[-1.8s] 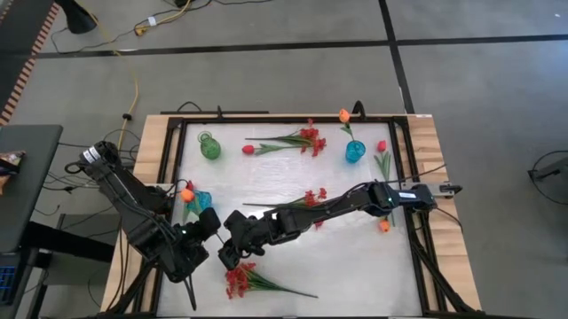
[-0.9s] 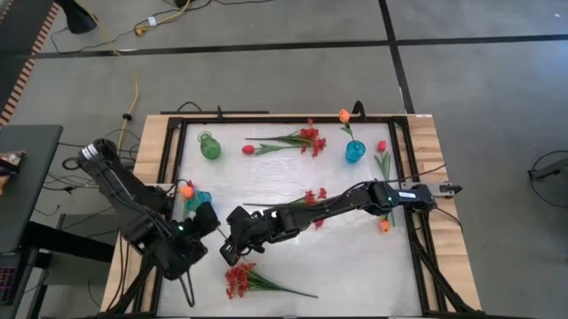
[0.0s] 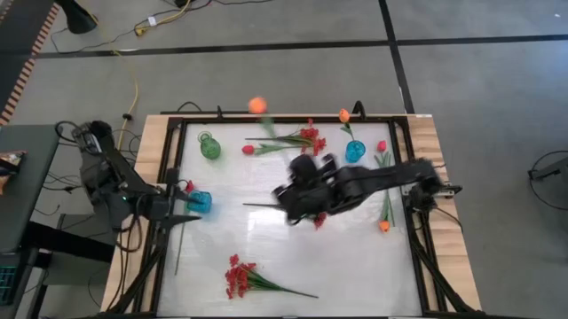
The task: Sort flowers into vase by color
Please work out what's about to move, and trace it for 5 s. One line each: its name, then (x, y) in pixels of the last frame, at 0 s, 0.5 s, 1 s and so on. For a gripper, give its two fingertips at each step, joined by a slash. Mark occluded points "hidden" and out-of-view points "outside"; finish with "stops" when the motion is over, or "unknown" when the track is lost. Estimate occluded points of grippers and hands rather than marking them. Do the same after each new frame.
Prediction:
orange tulip: (272, 135) (355, 97) (371, 94) (375, 95) (376, 97) (372, 100) (367, 103) (362, 110) (355, 123) (356, 135) (360, 135)
orange tulip: (349, 130) (349, 130) (349, 130) (349, 130) (349, 130) (349, 130) (349, 130) (347, 133) (344, 139) (351, 143) (355, 144)
robot's left gripper: (204, 204)/(202, 217) (225, 169)/(228, 181) (235, 150)/(239, 160) (241, 147)/(245, 157) (249, 138)/(252, 146) (248, 133)/(251, 141) (248, 134)/(251, 142) (248, 134)/(251, 143) (249, 136)/(251, 144) (249, 137)/(252, 146) (250, 140)/(252, 149)
robot's right gripper: (293, 166)/(293, 166) (355, 134)/(355, 133) (364, 122)/(365, 121) (366, 116)/(366, 115) (366, 117)/(367, 117) (364, 123)/(364, 123) (361, 126)/(362, 125) (359, 127)/(362, 126) (350, 136)/(358, 131) (354, 140)/(362, 133) (359, 137)/(368, 130)

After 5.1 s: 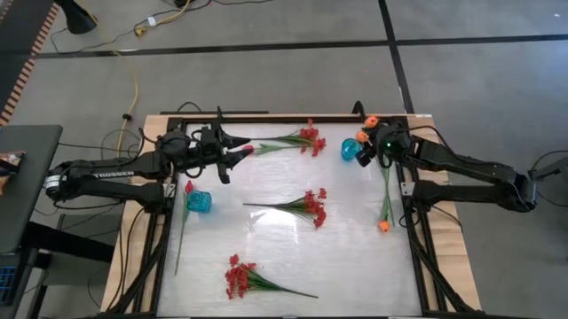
orange tulip: (386, 198) (386, 198) (386, 198) (386, 198) (386, 198) (386, 198) (386, 198) (386, 198) (376, 201) (367, 203) (370, 172)
pink tulip: (386, 177) (386, 177) (386, 177) (386, 177) (386, 177) (386, 177) (386, 177) (386, 177) (379, 177) (372, 176) (370, 176)
robot's left gripper: (251, 141)/(252, 149) (251, 142)/(253, 151) (251, 144)/(253, 153) (252, 145)/(253, 154) (253, 150)/(253, 160) (253, 152)/(254, 161) (253, 153)/(254, 162) (253, 153)/(254, 162) (253, 153)/(254, 161) stops
robot's right gripper: (360, 139)/(368, 132) (363, 154)/(370, 145) (370, 166)/(376, 157) (375, 198)/(374, 188) (390, 210)/(380, 203) (388, 203)/(380, 199) (393, 205)/(385, 202) (389, 208)/(383, 205) (371, 206)/(371, 205) (366, 219)/(365, 218) (363, 201)/(363, 200)

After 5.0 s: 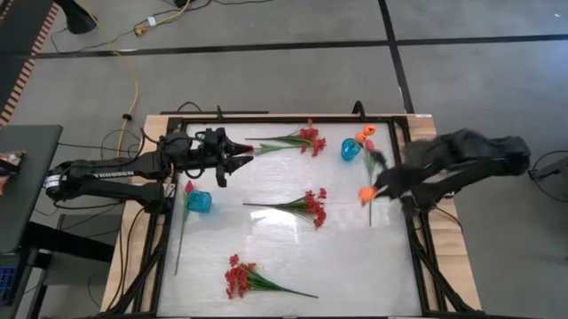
orange tulip: (370, 172) (390, 105) (361, 71) (369, 87) (371, 92) (368, 91) (376, 96) (369, 104) (367, 107) (365, 110) (363, 114)
robot's right gripper: (363, 201)/(363, 200) (387, 104)/(387, 103) (359, 68)/(359, 68) (368, 82)/(368, 82) (367, 90)/(368, 90) (366, 88)/(366, 88) (374, 91)/(375, 91) (368, 99)/(368, 99) (369, 98)/(369, 98) (366, 100)/(367, 99) (360, 110)/(361, 110)

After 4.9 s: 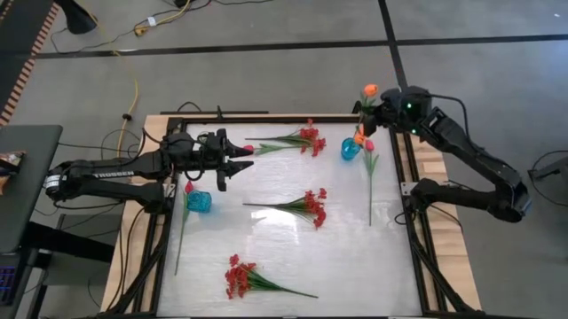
orange tulip: (363, 113) (361, 119) (362, 121) (366, 121) (369, 122) stops
robot's left gripper: (253, 153)/(253, 162) (253, 153)/(254, 162) (253, 153)/(253, 162) (253, 153)/(253, 162) (253, 155)/(253, 164) (253, 158)/(253, 167) (259, 176)/(259, 185) (273, 193)/(272, 201) (275, 199)/(274, 208) (274, 201)/(274, 209) (275, 206)/(275, 207)
robot's right gripper: (361, 109)/(362, 108) (360, 115)/(362, 114) (359, 115)/(363, 113) (367, 121)/(375, 115) (373, 117)/(381, 111) (373, 118)/(379, 111) (362, 156)/(362, 148) (362, 201)/(361, 194) (364, 229)/(365, 222) (354, 230)/(355, 223) (350, 227)/(352, 221)

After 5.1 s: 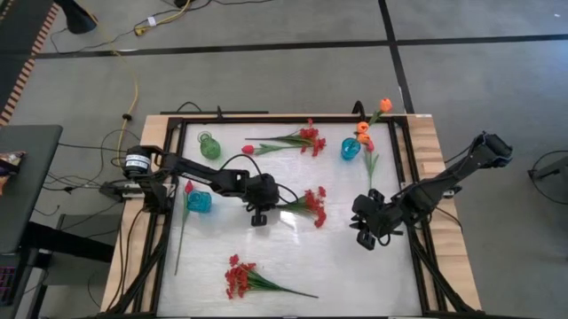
red flower bunch: (295, 206) (293, 194) (274, 140) (239, 111) (214, 91) (204, 88) (201, 93) (200, 99) (205, 108) (209, 116) (209, 121)
robot's left gripper: (275, 208)/(275, 208) (272, 197)/(272, 197) (255, 152)/(255, 152) (229, 125)/(229, 126) (213, 114)/(213, 114) (209, 111)/(209, 111) (211, 111)/(211, 111) (205, 118)/(205, 118) (209, 123)/(209, 123) (206, 121)/(209, 124) (209, 123)/(213, 128)
robot's right gripper: (350, 226)/(352, 220) (349, 225)/(351, 219) (346, 219)/(348, 212) (338, 210)/(341, 205) stops

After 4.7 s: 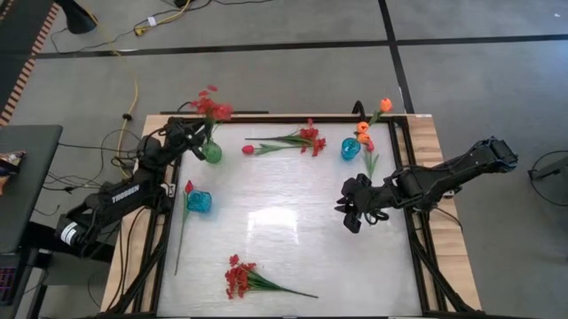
robot's left gripper: (206, 120)/(210, 125) (211, 126)/(215, 131) (199, 132)/(206, 139) (199, 138)/(206, 147) (216, 163)/(217, 176) (234, 179)/(232, 194) (279, 164)/(280, 180) (296, 137)/(299, 150) (283, 134)/(287, 144) (278, 131)/(281, 141) (273, 135)/(275, 145)

